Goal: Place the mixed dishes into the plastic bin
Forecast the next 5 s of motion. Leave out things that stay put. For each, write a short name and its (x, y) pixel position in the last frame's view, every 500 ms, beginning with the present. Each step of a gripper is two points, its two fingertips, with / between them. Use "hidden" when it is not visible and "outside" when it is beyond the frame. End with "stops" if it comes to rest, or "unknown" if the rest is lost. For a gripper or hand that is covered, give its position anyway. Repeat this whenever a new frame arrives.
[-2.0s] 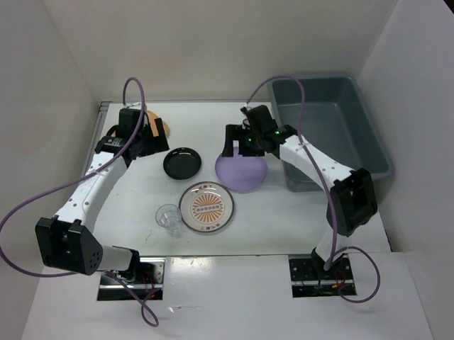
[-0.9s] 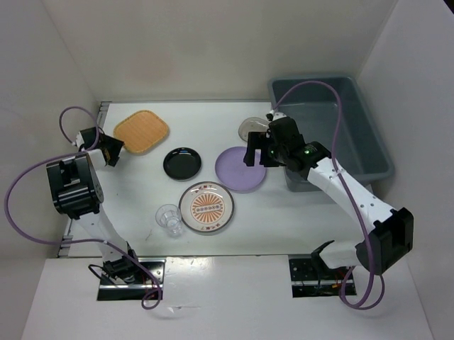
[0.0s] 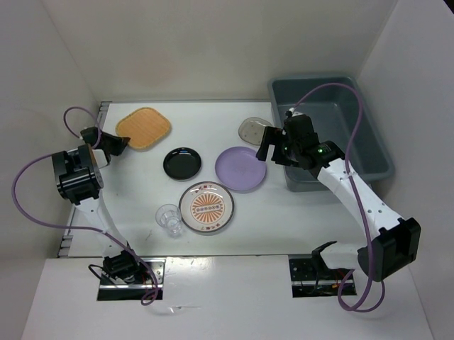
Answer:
orange woven tray: (143, 128) (171, 118) (211, 125) (225, 127) (239, 129) (292, 113) (320, 110) (315, 125) (310, 125) (307, 128) (306, 129)
robot's left gripper: (128, 140)/(128, 140) (153, 117)/(153, 117) (188, 121)/(188, 121) (203, 121)/(203, 121) (197, 123)/(204, 110) (167, 113)/(184, 104) (153, 138)/(173, 130) (153, 139)/(173, 131) (153, 142)/(173, 135) (151, 143)/(171, 135) (173, 139)/(189, 135)
robot's right gripper: (258, 155)/(281, 159) (250, 153)/(272, 156) (253, 124)/(271, 127) (247, 125)/(255, 127) (252, 122)/(252, 123) (315, 105)/(315, 106) (339, 107)/(339, 108) (332, 124)/(333, 125) (328, 125)/(329, 126) (329, 129)/(333, 135) (294, 103)/(309, 114)

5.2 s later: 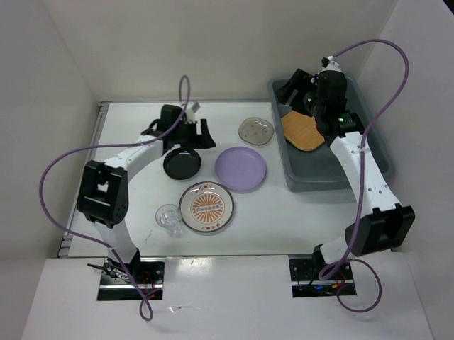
purple plate: (240, 169) (240, 169) (243, 168) (241, 151) (236, 125) (237, 133) (235, 141) (239, 138) (267, 125) (325, 107) (315, 123)
robot's left gripper: (199, 145)/(215, 144) (212, 150)/(223, 151) (218, 159)/(222, 160) (223, 150)/(223, 150) (213, 116)/(213, 116) (213, 125)/(213, 125) (212, 133)/(212, 133) (214, 132)/(215, 132) (190, 120)/(211, 118) (166, 136)/(187, 131) (167, 136)/(188, 132)
robot's right gripper: (278, 92)/(295, 101) (277, 116)/(295, 124) (280, 114)/(299, 122) (281, 114)/(301, 123) (272, 130)/(284, 134) (267, 131)/(279, 134) (261, 131)/(272, 133) (261, 137)/(261, 137) (291, 112)/(291, 112) (348, 118)/(348, 118) (336, 131)/(336, 131)

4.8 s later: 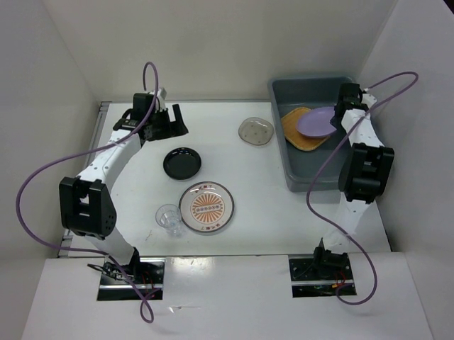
purple plate: (319, 122) (311, 124) stops
white plate with orange sunburst pattern: (206, 207) (206, 207) (206, 207) (206, 207) (206, 207) (205, 206) (201, 207) (204, 190) (262, 129) (314, 104) (320, 122)
robot's left gripper: (166, 135)/(187, 131) (168, 137)/(189, 133) (165, 149)/(186, 146) (165, 161)/(185, 158) (166, 163)/(186, 159) (167, 164)/(187, 160) (167, 166)/(187, 162) (166, 166)/(186, 163) stops
robot's right gripper: (341, 130)/(341, 130) (326, 129)/(334, 136) (297, 105)/(314, 114) (242, 185)/(259, 186) (228, 212)/(243, 211) (221, 208)/(231, 208) (223, 204)/(224, 204) (225, 193)/(225, 193) (277, 125)/(277, 125) (342, 113)/(342, 113) (332, 129)/(332, 129)

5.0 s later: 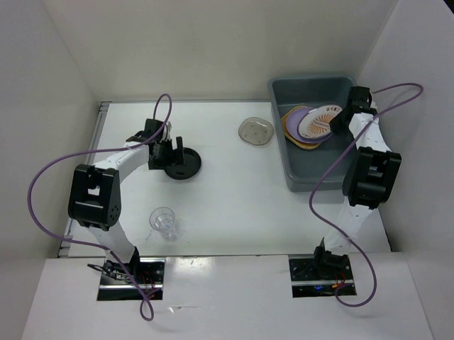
white plate with orange sunburst pattern: (321, 122) (309, 123) stops
clear drinking cup: (164, 222) (164, 222) (164, 222) (164, 222) (164, 222) (164, 222) (166, 222) (194, 176) (253, 151) (313, 152) (310, 162)
robot's left gripper: (164, 168)/(185, 164) (163, 168)/(184, 164) (161, 167)/(182, 164) (131, 156)/(153, 148) (118, 157)/(139, 145) (114, 159)/(135, 147) (114, 159)/(135, 148) (113, 158)/(134, 147) (115, 159)/(137, 147) (119, 161)/(140, 150) (121, 162)/(142, 151)
robot's right gripper: (333, 130)/(333, 130) (326, 123)/(332, 130) (310, 91)/(325, 101) (199, 173)/(213, 169) (179, 196)/(189, 190) (172, 215)/(180, 209) (173, 214)/(175, 213) (193, 190)/(193, 190) (305, 112)/(305, 112) (328, 153)/(328, 153) (322, 159)/(323, 159)

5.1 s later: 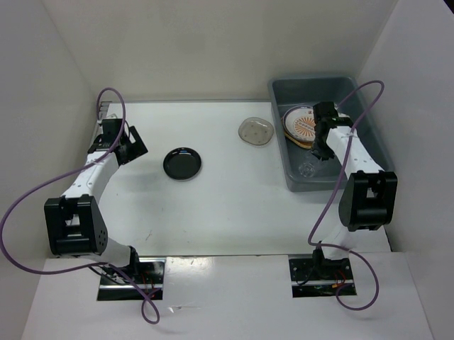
small smoky translucent dish: (256, 131) (256, 131) (256, 131) (256, 131) (256, 131) (256, 131) (258, 125) (250, 126) (285, 70) (310, 92) (312, 113)
robot's left gripper: (121, 162)/(142, 151) (122, 162)/(143, 151) (124, 161)/(144, 150) (128, 160)/(149, 149) (133, 162)/(152, 152) stops
robot's right gripper: (322, 158)/(323, 159) (317, 137)/(328, 142) (245, 132)/(258, 132) (240, 132)/(251, 128) (239, 147)/(247, 142) (242, 144)/(249, 140) (248, 138)/(249, 138) (235, 136)/(235, 136) (267, 77)/(267, 77) (309, 100)/(309, 100) (296, 107)/(303, 107)

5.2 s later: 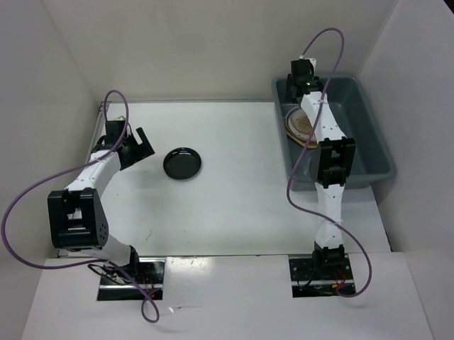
small black plate: (182, 164) (182, 164) (182, 164) (182, 164) (182, 164) (180, 164) (179, 155) (227, 110) (322, 89) (321, 111) (309, 118)
robot's right gripper: (293, 100)/(308, 101) (241, 98)/(261, 99) (207, 149)/(219, 148) (199, 161)/(208, 161) (194, 159)/(201, 159) (194, 159)/(198, 160) (192, 158)/(192, 158) (238, 92)/(238, 92) (355, 104)/(355, 104) (337, 120)/(337, 120) (319, 110)/(330, 119)

